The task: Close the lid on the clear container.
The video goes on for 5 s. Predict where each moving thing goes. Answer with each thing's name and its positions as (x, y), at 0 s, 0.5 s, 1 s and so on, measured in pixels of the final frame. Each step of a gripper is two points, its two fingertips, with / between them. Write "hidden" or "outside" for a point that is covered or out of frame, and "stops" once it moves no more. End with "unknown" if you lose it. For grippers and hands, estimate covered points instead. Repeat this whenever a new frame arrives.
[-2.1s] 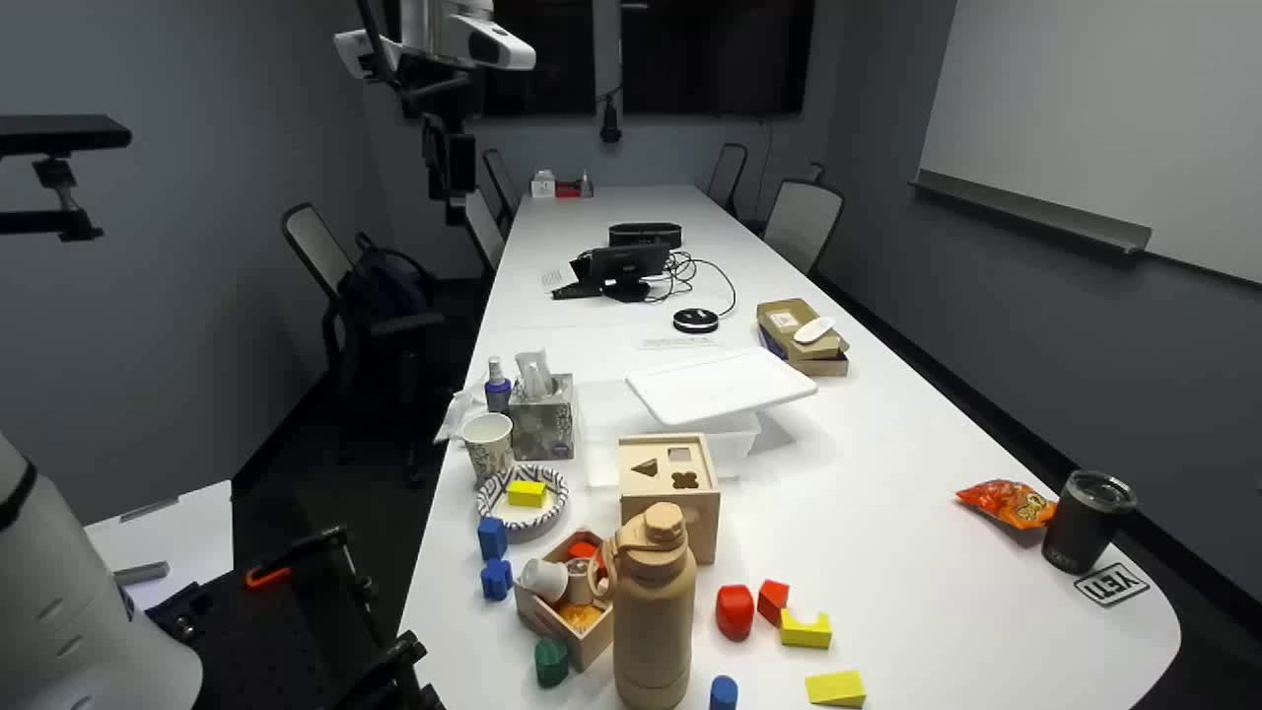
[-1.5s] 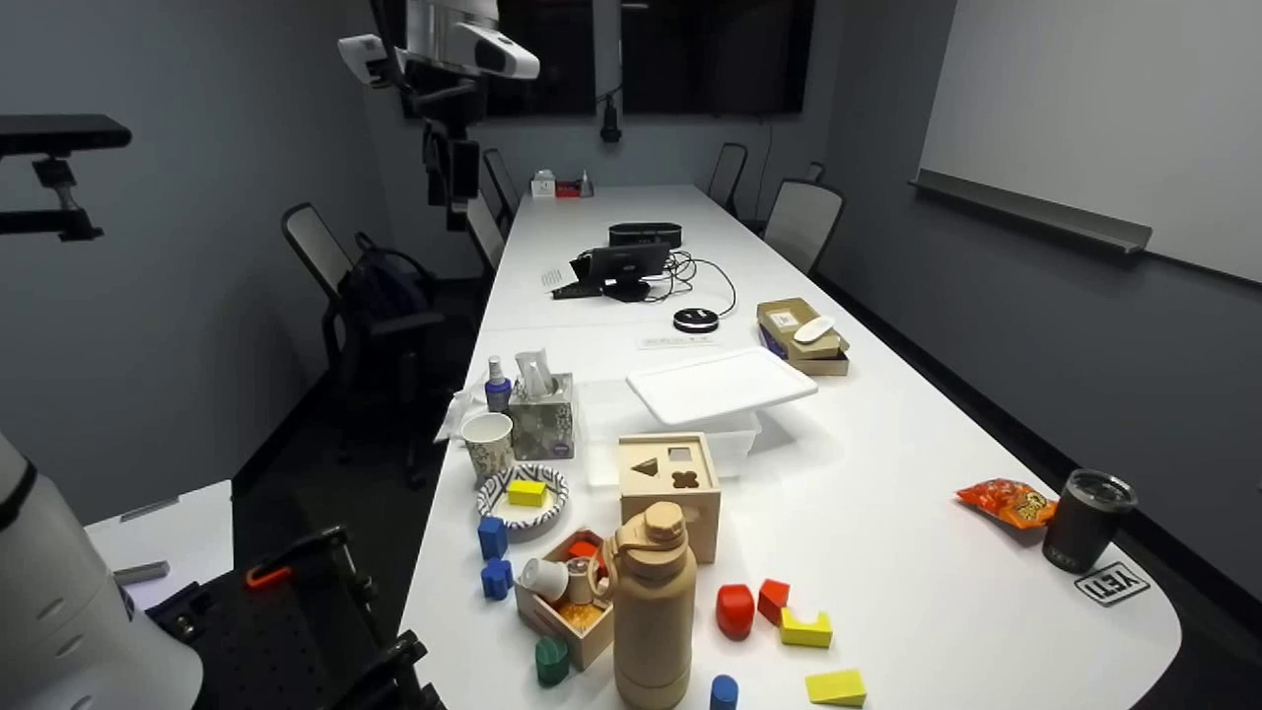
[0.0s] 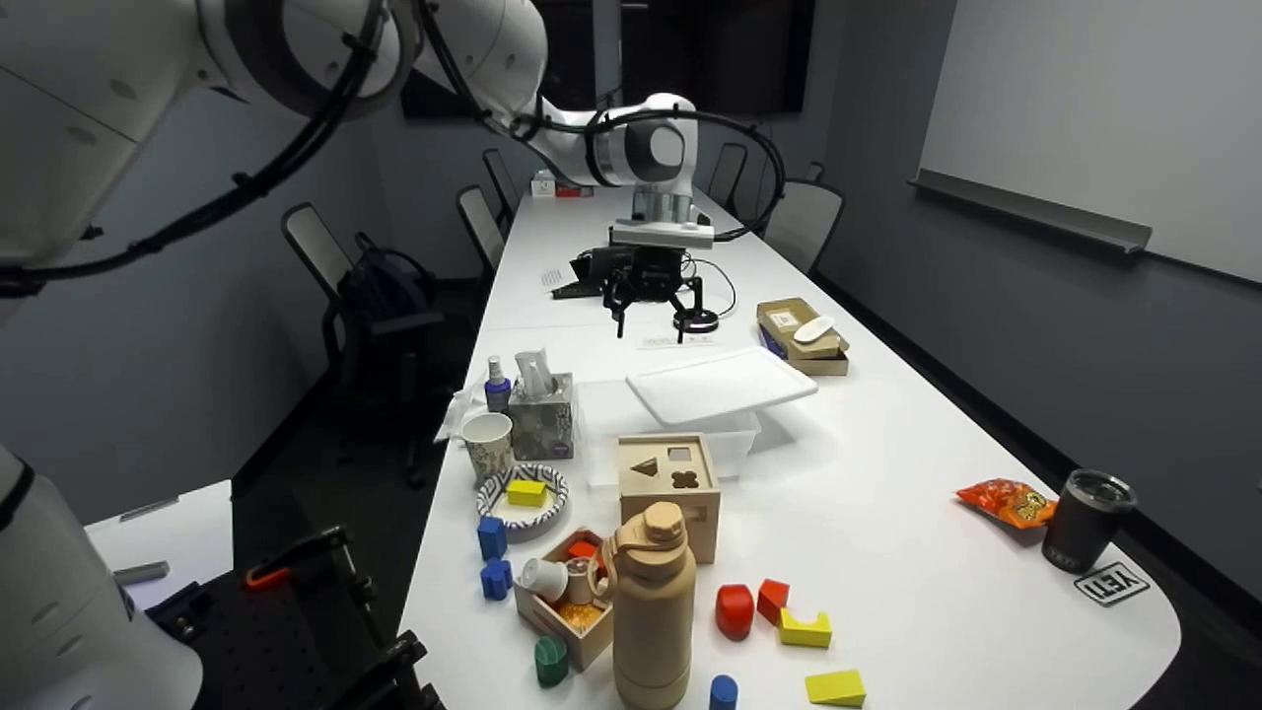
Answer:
white plastic lid: (718, 385) (718, 385) (718, 385) (718, 385) (718, 385) (713, 387) (711, 387) (707, 389) (701, 392) (696, 393) (691, 394)
gripper: (678, 342)/(624, 337) (672, 372)/(621, 367) (667, 396)/(618, 389) (670, 409)/(623, 402) (669, 412)/(622, 404) (663, 419)/(616, 409) (661, 421)/(614, 410) (654, 422)/(607, 410) (643, 422)/(597, 408) (636, 423)/(590, 408) (627, 423)/(582, 406)

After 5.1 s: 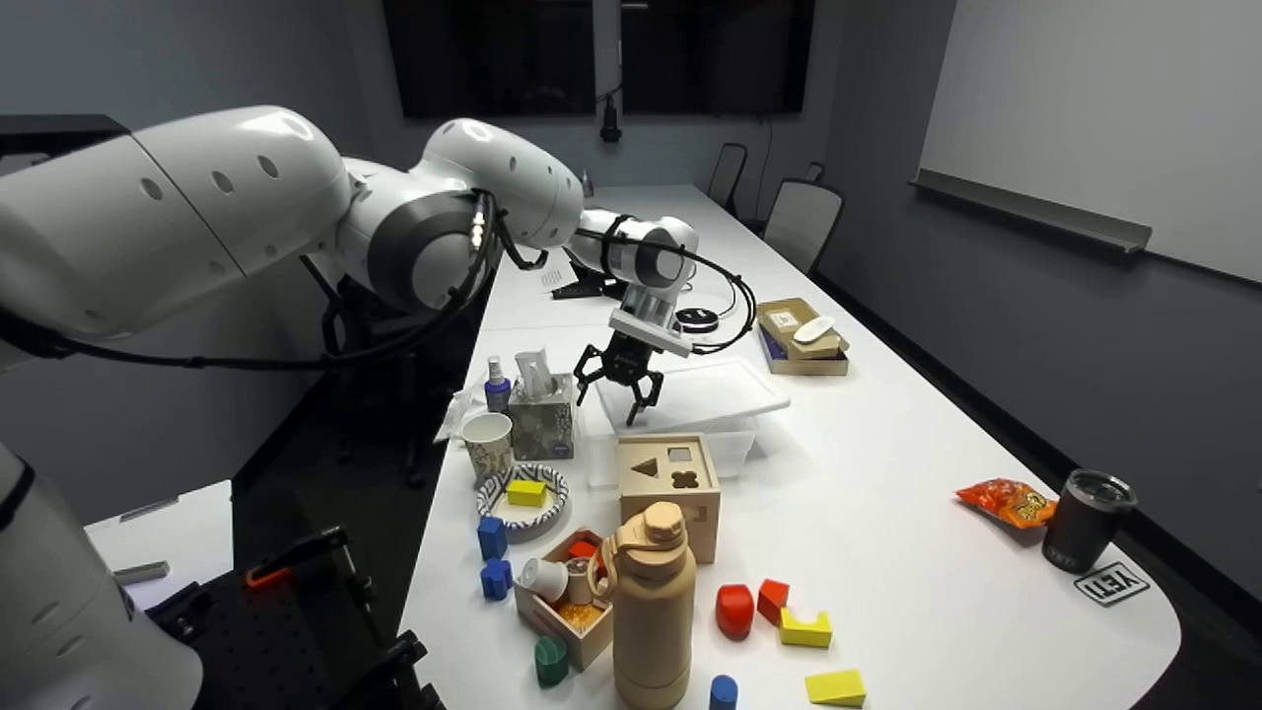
gripper: (627, 423)/(581, 407) (620, 426)/(574, 408) (609, 426)/(564, 406) (613, 415)/(567, 396) (624, 411)/(579, 397) (623, 419)/(579, 406) (615, 422)/(570, 408) (609, 422)/(563, 407) (600, 423)/(554, 408) (593, 425)/(547, 407) (585, 425)/(539, 406)

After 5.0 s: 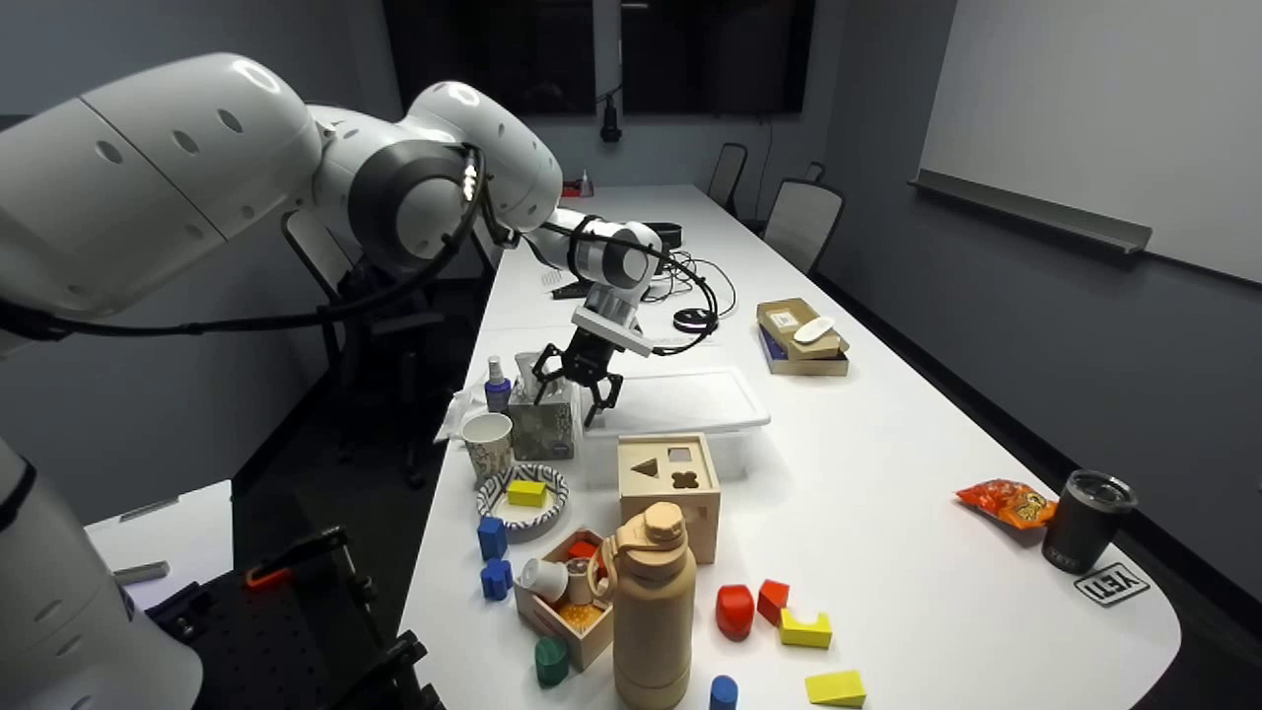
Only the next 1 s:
gripper: (585, 425)/(539, 406) (587, 408)/(541, 389) (609, 363)/(560, 347)

